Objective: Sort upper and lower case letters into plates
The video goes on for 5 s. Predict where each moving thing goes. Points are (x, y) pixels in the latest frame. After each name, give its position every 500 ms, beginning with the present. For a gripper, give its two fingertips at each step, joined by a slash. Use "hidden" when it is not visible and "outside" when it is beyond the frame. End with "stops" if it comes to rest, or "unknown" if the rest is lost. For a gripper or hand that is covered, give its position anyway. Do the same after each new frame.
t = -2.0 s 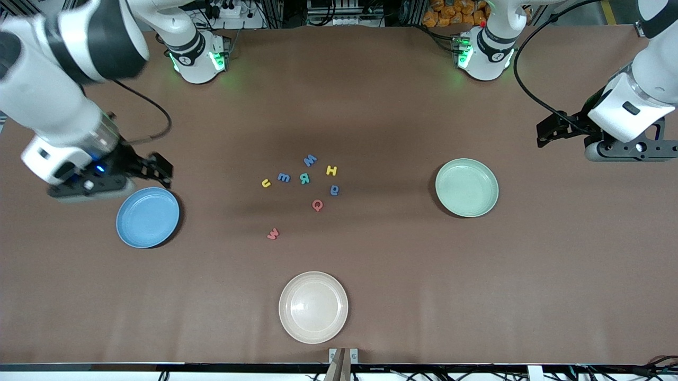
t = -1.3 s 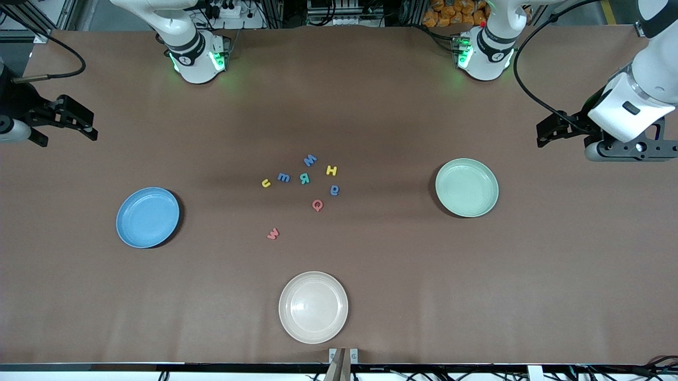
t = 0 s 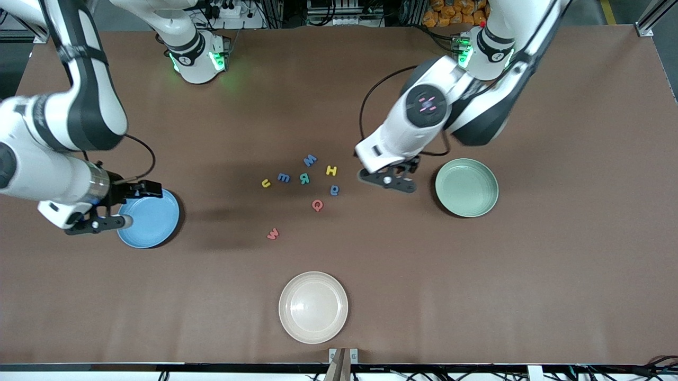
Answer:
robot's left gripper: (363, 162)/(395, 170) (327, 175)/(355, 181) (308, 195)/(335, 202) (303, 203)/(328, 212) (303, 202)/(324, 210) (306, 202)/(318, 206) (306, 201)/(317, 205) (315, 198)/(326, 202) (327, 204)/(338, 207) (352, 206)/(363, 211) (386, 194)/(396, 201)
robot's right gripper: (128, 200)/(161, 195) (135, 203)/(167, 198) (134, 203)/(165, 199) (128, 215)/(160, 211) (114, 216)/(146, 214) (112, 216)/(144, 214) stops

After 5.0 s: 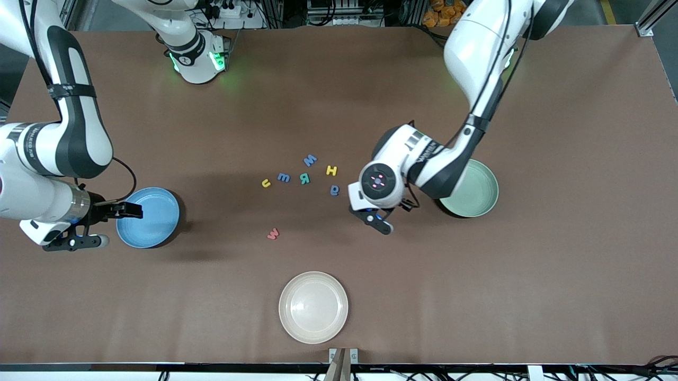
red letter w: (273, 234) (273, 234) (273, 234) (273, 234) (273, 234) (273, 234) hidden hidden hidden (199, 238) (144, 224)
robot's left gripper: (388, 194)/(398, 201) (415, 190)/(425, 196) (443, 188)/(453, 194) (446, 185)/(463, 194) (396, 172)/(423, 181) (351, 166)/(379, 168) (324, 165)/(351, 164) (319, 172)/(345, 174) (321, 172)/(347, 177) (325, 173)/(344, 177) (327, 169)/(340, 171)
robot's right gripper: (109, 218)/(141, 215) (137, 221)/(170, 216) (181, 223)/(211, 220) (248, 226)/(276, 229) (250, 234)/(273, 248) (258, 231)/(279, 247) (262, 226)/(283, 242) (268, 230)/(280, 239) (265, 233)/(271, 238) (187, 235)/(195, 238) (139, 221)/(147, 223)

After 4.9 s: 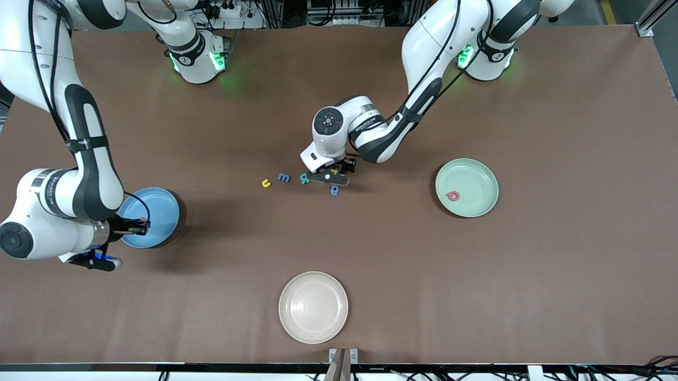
yellow letter H: (333, 170) (333, 170) hidden hidden hidden hidden (459, 182) stops
robot's left gripper: (327, 169)/(340, 171) (329, 169)/(340, 170) (350, 175)/(362, 176) (396, 171)/(408, 176) (445, 177)/(455, 184) (447, 173)/(465, 184) (407, 165)/(433, 175) (398, 165)/(425, 173) stops
robot's right gripper: (140, 223)/(149, 224) (136, 216)/(147, 217) (136, 219)/(164, 221) (218, 211)/(246, 218) (301, 191)/(328, 200) (315, 189)/(341, 197) (323, 185)/(348, 192) (325, 185)/(349, 192) (335, 190)/(343, 193) (306, 212)/(314, 214) (206, 232)/(215, 234)

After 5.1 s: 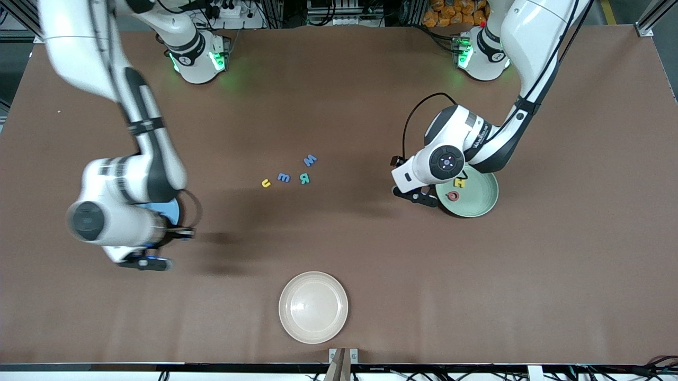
robot's left gripper: (399, 166)/(426, 174) (358, 161)/(386, 164) (329, 160)/(357, 162) (315, 158)/(342, 160) (306, 153)/(331, 156) (306, 152)/(331, 155) (303, 153)/(328, 158) (300, 156)/(324, 164) (300, 155)/(321, 169) (298, 152)/(317, 167) (303, 153)/(316, 163)
robot's right gripper: (183, 233)/(191, 234) (138, 225)/(146, 224) (134, 222)/(160, 221) (158, 218)/(186, 221) (187, 206)/(212, 216) (200, 185)/(219, 205) (217, 178)/(229, 201) (233, 178)/(245, 200) stops

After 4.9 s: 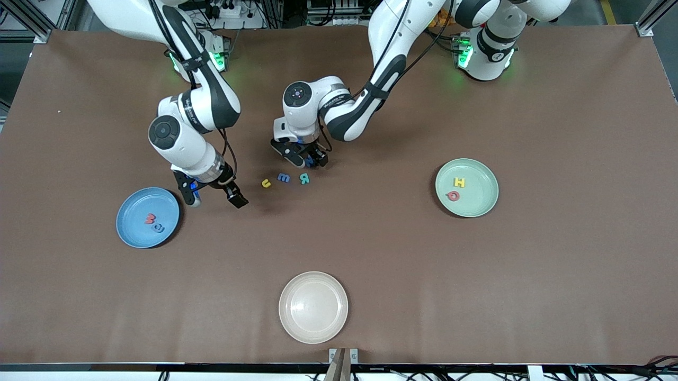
blue capital letter M: (309, 160) (309, 160) (313, 160) (328, 166) hidden hidden hidden hidden hidden hidden hidden
robot's left gripper: (302, 152)/(317, 164) (306, 155)/(314, 161) (311, 154)/(319, 160) (332, 163)/(341, 170) (393, 180)/(400, 191) (423, 170)/(429, 181) (440, 167)/(446, 178) (445, 169)/(451, 180) (454, 170)/(460, 182) (444, 163)/(457, 188) (413, 156)/(431, 178)
robot's right gripper: (234, 180)/(245, 203) (234, 182)/(245, 204) (239, 183)/(252, 205) (257, 176)/(271, 196) (262, 174)/(276, 194) (260, 172)/(274, 191) (260, 173)/(274, 191) (266, 181)/(271, 186) (244, 196)/(248, 201) (166, 222)/(171, 228) (152, 218)/(165, 229)

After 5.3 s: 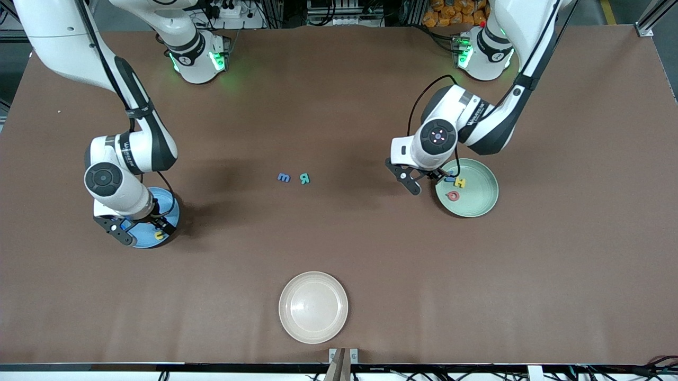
robot's left gripper: (408, 155)/(429, 176) (399, 156)/(422, 175) (375, 157)/(402, 172) (343, 164)/(369, 176) (306, 163)/(329, 179) (301, 162)/(319, 181) (289, 153)/(304, 173) (298, 159)/(309, 180) (304, 165)/(312, 186) stops
robot's right gripper: (148, 213)/(169, 230) (149, 213)/(171, 230) (153, 211)/(175, 228) (162, 210)/(183, 227) stops

